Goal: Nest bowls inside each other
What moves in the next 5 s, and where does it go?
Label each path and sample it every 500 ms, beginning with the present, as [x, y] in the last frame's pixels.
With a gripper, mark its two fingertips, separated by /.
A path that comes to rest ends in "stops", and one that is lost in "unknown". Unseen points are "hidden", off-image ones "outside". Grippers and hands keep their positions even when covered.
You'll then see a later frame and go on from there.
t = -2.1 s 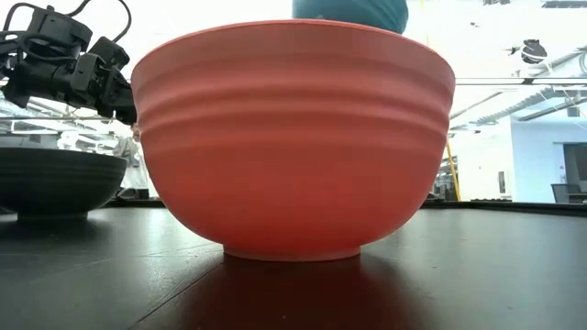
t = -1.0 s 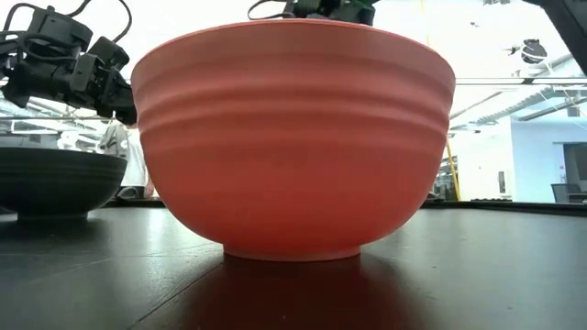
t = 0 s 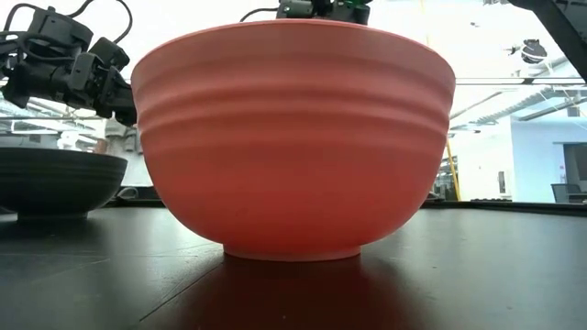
left gripper: [182, 125]/[174, 126] [182, 126]/[174, 128] [182, 127]/[174, 129] [182, 122]/[174, 124] [183, 112]/[174, 114] [183, 103]/[174, 105] [162, 109]/[157, 100] [140, 116]/[139, 95] [120, 124]/[123, 95] [103, 140]/[115, 111] [94, 154]/[113, 126]
right gripper: [295, 90]/[303, 86] [287, 87]/[308, 82] [282, 69]/[308, 63] [308, 68]/[333, 66] [356, 87]/[375, 90] [404, 105]/[417, 114] [407, 116]/[419, 124] [410, 127]/[421, 134] [413, 136]/[422, 142] stops

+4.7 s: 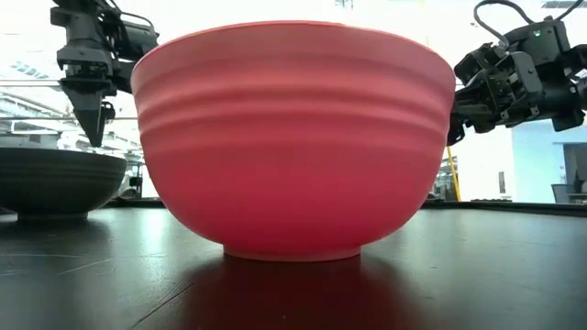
dark gray bowl: [50, 181] [50, 181] [50, 181] [50, 181] [54, 177] [80, 149] [142, 81] [219, 44] hidden hidden hidden
left gripper: [96, 147]/[112, 117] [92, 159]/[114, 131] [91, 173]/[113, 147] [92, 183]/[112, 163] [103, 179]/[113, 171] [123, 154]/[129, 148] [176, 84]/[181, 78] [237, 44]/[242, 38] [269, 48]/[273, 43] [280, 81]/[284, 75] [280, 84]/[284, 79]
right gripper: [413, 139]/[422, 145] [413, 139]/[422, 145] [413, 139]/[422, 145] [413, 139]/[422, 145] [413, 139]/[422, 145] [413, 140]/[422, 145] [413, 144]/[422, 150] [413, 151]/[422, 156] stops

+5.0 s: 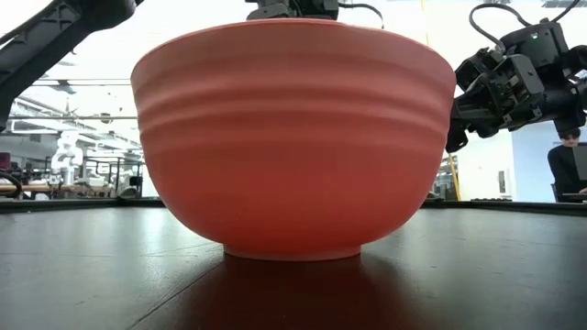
left gripper: [280, 84]/[284, 79] [276, 77]/[290, 71] [270, 64]/[290, 57] [252, 29]/[261, 22] outside [225, 48]/[246, 50] [206, 66]/[222, 68] [174, 90]/[185, 88] [176, 87]/[186, 85] [178, 84]/[187, 83] [179, 83]/[188, 81]
right gripper: [413, 149]/[422, 155] [413, 151]/[422, 156] [413, 152]/[422, 158] [413, 152]/[422, 158] [413, 150]/[422, 156] [413, 148]/[422, 153] [422, 96]/[442, 112] outside outside outside outside

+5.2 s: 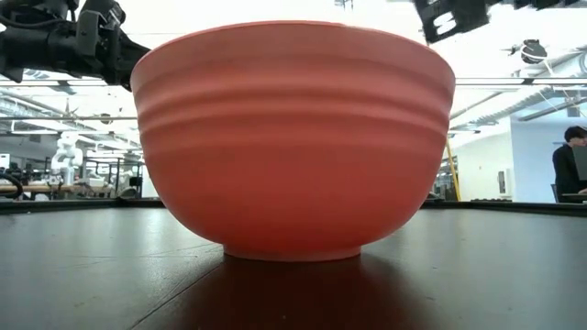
coral red bowl: [293, 138] [293, 138] [293, 138] [293, 138] [293, 138] [285, 140] [285, 140] [284, 86] [283, 32] [285, 2] [290, 6]
left gripper: [179, 84]/[188, 82] [174, 92]/[183, 90] [172, 94]/[182, 93] [172, 96]/[181, 94] [172, 97]/[180, 95] [171, 101]/[176, 99] stops
right gripper: [429, 41]/[477, 23] [393, 46]/[449, 48] outside outside [385, 66]/[493, 64] [374, 95]/[471, 93] [367, 170]/[448, 186] outside outside outside outside

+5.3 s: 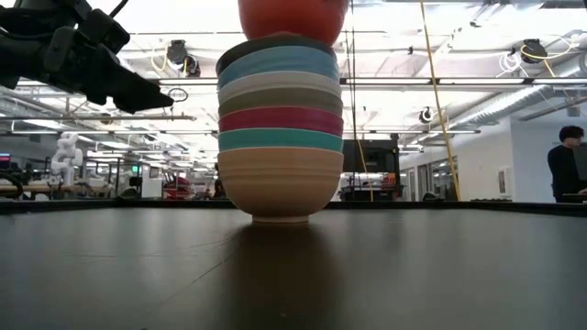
coral red bowl: [293, 9] [283, 44] [279, 51] [277, 61] [276, 66] stops
left gripper: [171, 104]/[174, 100] [171, 104]/[174, 100] [168, 111]/[172, 107] [167, 112]/[172, 108] [165, 109]/[169, 104] [162, 84]/[169, 79] [155, 73]/[165, 64] [148, 61]/[160, 50] [144, 35]/[158, 15] [73, 73]/[99, 49] [54, 68]/[77, 48]
right gripper: outside [307, 15]/[313, 32] [303, 16]/[309, 33] [287, 18]/[306, 27] [280, 8]/[284, 12] outside outside [429, 115]/[435, 121] [432, 127]/[438, 132] [433, 130]/[439, 134] [433, 125]/[438, 130]

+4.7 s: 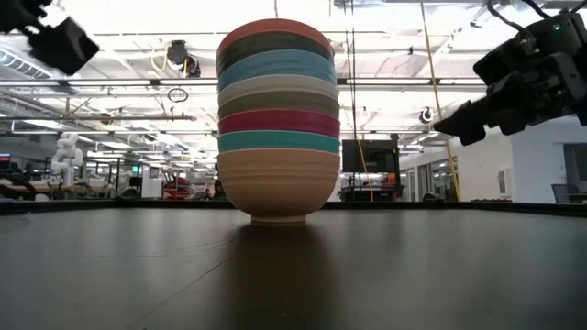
dark green bowl: hidden hidden hidden hidden hidden hidden hidden [183, 0] [229, 2] [245, 15] [241, 19]
left gripper: [73, 73]/[99, 49] [40, 64]/[63, 47] [7, 55]/[27, 46] [6, 65]/[20, 56] [4, 74]/[14, 66] outside outside outside [246, 20]/[257, 4] [257, 39]/[264, 27] [255, 42]/[262, 31]

